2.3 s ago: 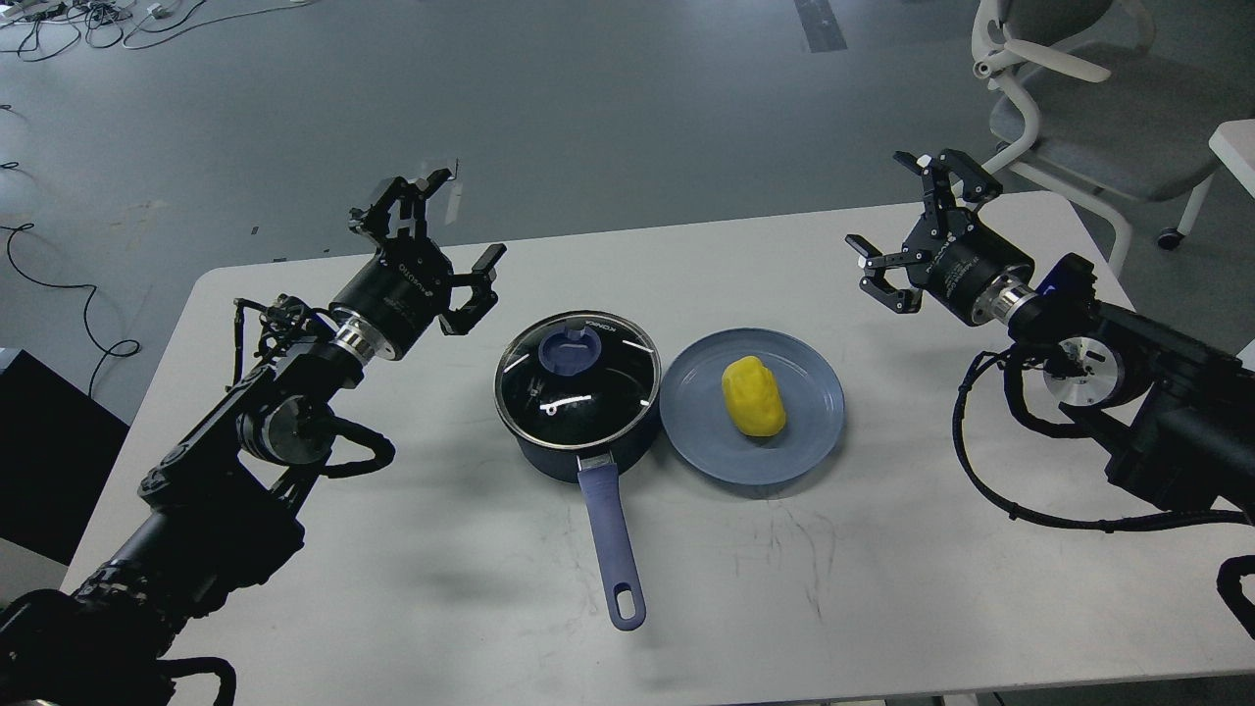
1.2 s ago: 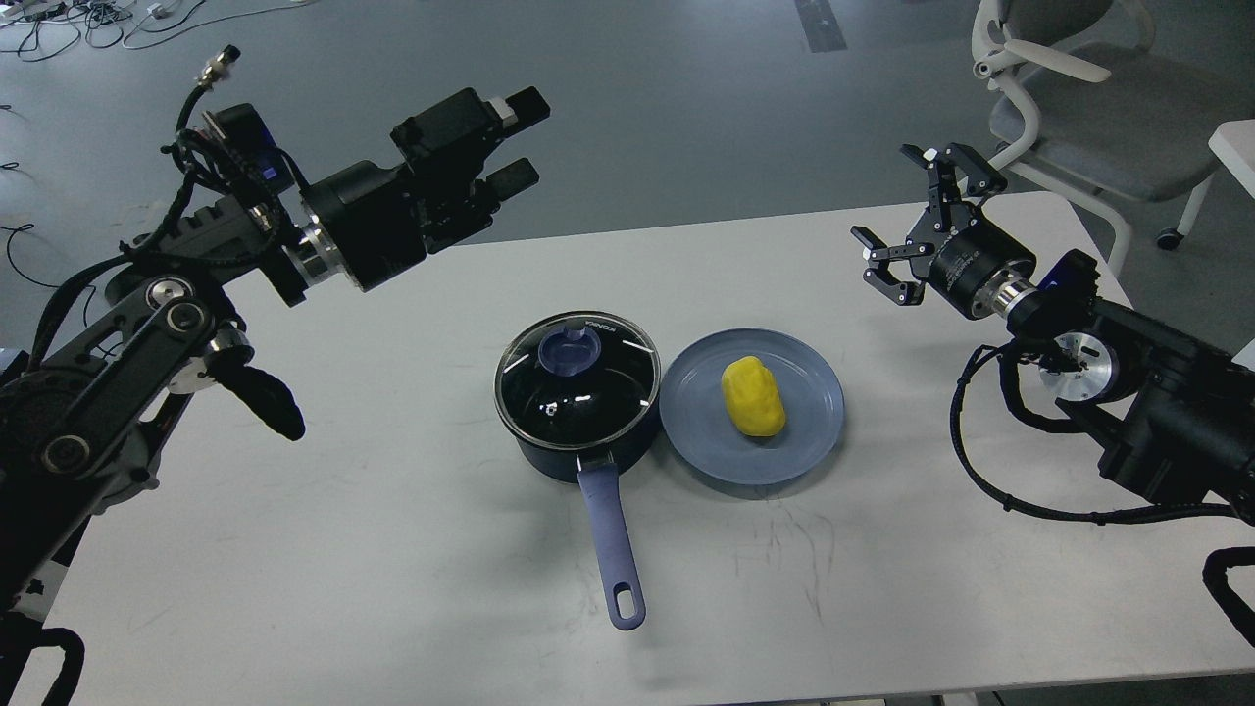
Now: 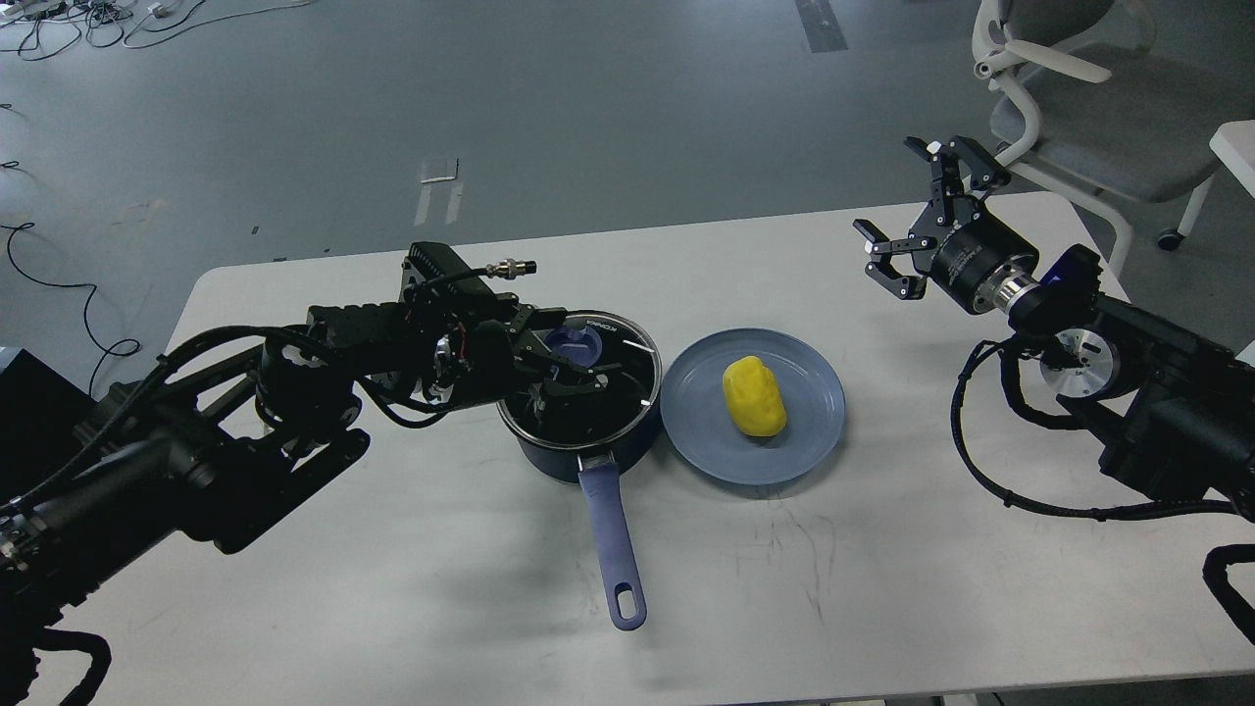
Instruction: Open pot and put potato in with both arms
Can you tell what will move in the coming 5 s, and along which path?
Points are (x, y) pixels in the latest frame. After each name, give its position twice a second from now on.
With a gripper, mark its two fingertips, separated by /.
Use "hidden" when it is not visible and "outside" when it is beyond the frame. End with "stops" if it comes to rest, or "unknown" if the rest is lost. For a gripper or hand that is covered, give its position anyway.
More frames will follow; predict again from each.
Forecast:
glass lid with blue knob: (577, 378) (577, 378) (573, 372) (500, 361) (396, 393) (370, 434) (363, 447) stops
robot's left gripper: (621, 372)/(570, 321) (608, 372)/(558, 326) (594, 355)/(581, 343) (512, 305)/(498, 292) (393, 389)/(377, 378) (376, 417)/(357, 407) (388, 432)/(334, 407) (390, 353)/(334, 345) (381, 173)/(356, 213) (405, 169)/(381, 207) (405, 173)/(381, 211)
robot's right gripper: (913, 139)/(863, 214) (913, 141)/(863, 216) (914, 143)/(864, 217) (917, 140)/(867, 214) (918, 142)/(868, 216) (925, 147)/(875, 221) (926, 147)/(876, 221) (942, 115)/(895, 194) (787, 84)/(824, 142) (701, 294)/(765, 279) (710, 370)/(770, 342)

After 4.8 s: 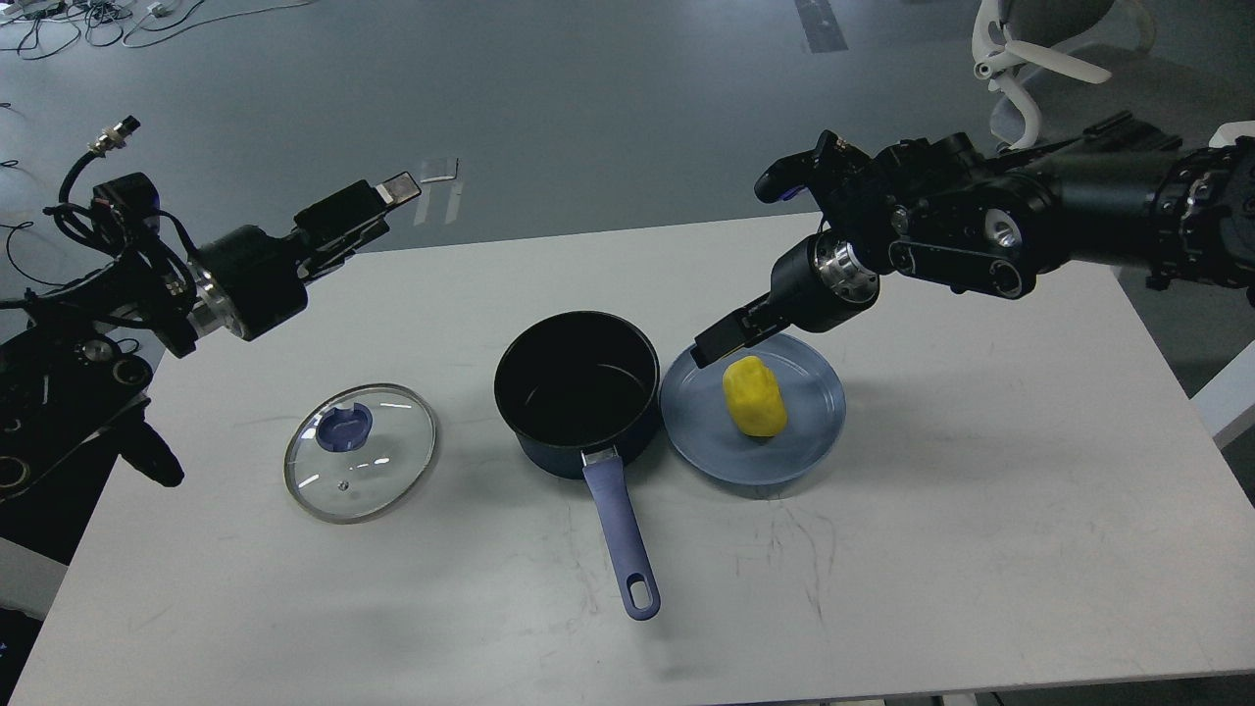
yellow potato: (753, 396) (753, 396) (753, 396) (753, 396) (754, 390) (742, 347) (665, 273) (641, 301) (638, 340) (632, 352) (588, 379)
robot's right gripper: (699, 356)/(760, 329) (713, 384)/(772, 355) (726, 398)/(785, 367) (728, 409)/(783, 382) (745, 403)/(755, 399) (751, 337)/(761, 333) (628, 292)/(638, 288) (643, 305)/(653, 302) (633, 348)/(644, 344) (612, 360)/(658, 346) (610, 356)/(668, 339)

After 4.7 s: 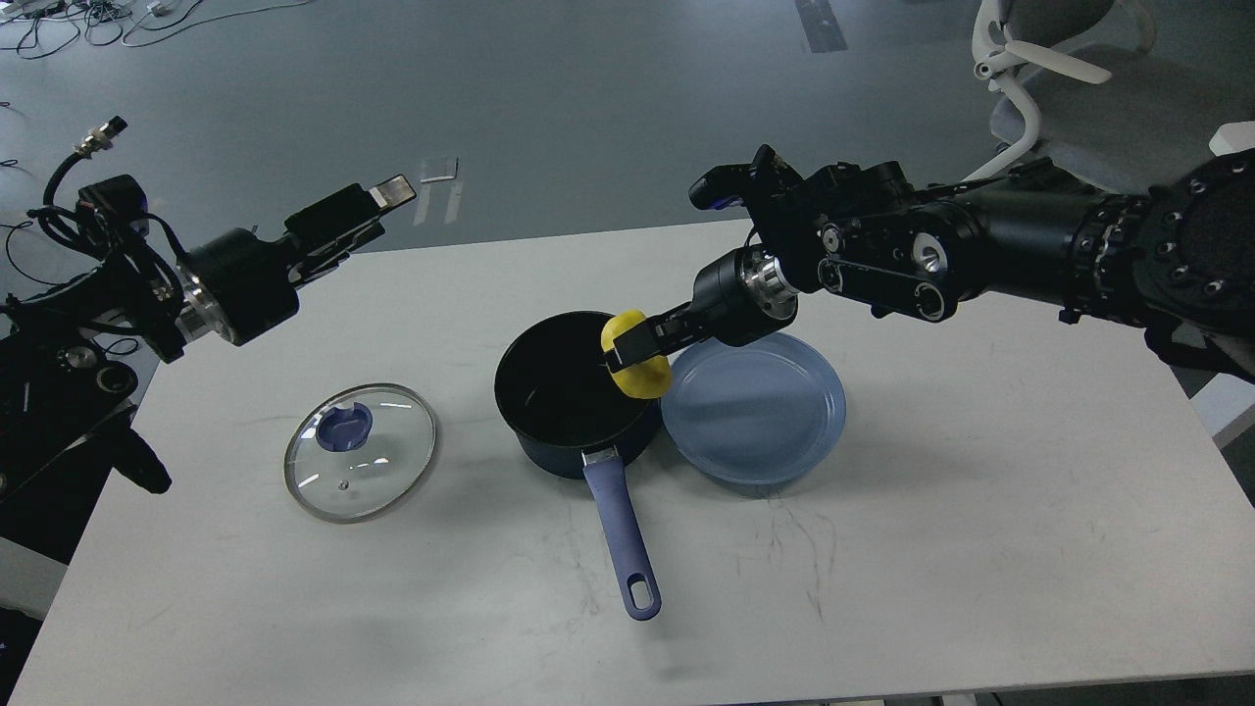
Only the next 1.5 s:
yellow potato: (635, 353) (544, 404) (567, 376) (566, 368)
robot's left gripper: (405, 174)/(381, 210) (405, 174)/(381, 210) (432, 172)/(410, 209) (422, 136)/(431, 196)
robot's right gripper: (611, 357)/(667, 341) (601, 327)/(660, 313) (691, 98)/(726, 156) (901, 141)/(867, 215)

